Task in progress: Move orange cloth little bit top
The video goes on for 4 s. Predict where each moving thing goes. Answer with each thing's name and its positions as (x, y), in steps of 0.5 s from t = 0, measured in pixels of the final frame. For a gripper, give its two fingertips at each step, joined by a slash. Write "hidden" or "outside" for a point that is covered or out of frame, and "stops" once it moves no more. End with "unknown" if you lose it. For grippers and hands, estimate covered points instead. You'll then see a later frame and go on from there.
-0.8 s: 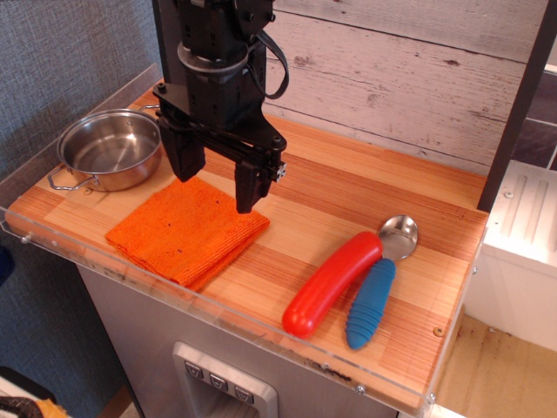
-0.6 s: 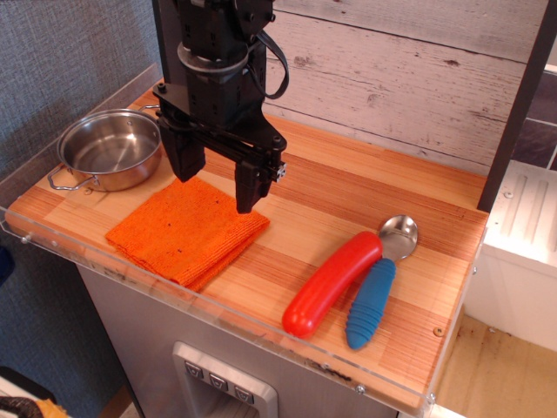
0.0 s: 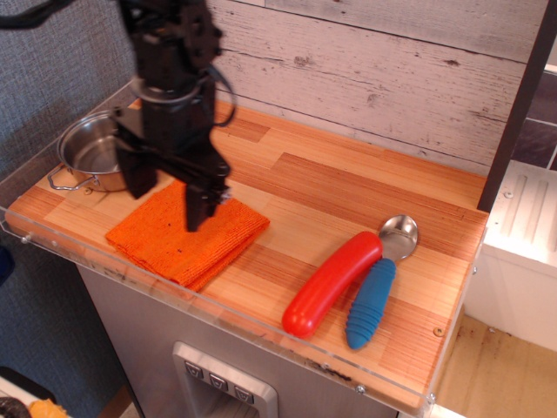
folded orange cloth: (188, 232) (188, 232) (189, 230) (215, 199) (261, 164) (289, 151) (302, 154) (306, 155) (306, 155)
black robot gripper: (141, 194)/(192, 228) (137, 229)/(183, 259) (141, 238)/(183, 265) (172, 208)/(216, 229) (221, 172)/(267, 189) (253, 159)/(297, 175) (262, 99)/(314, 116) (246, 88)/(307, 104) (221, 116)/(280, 136)

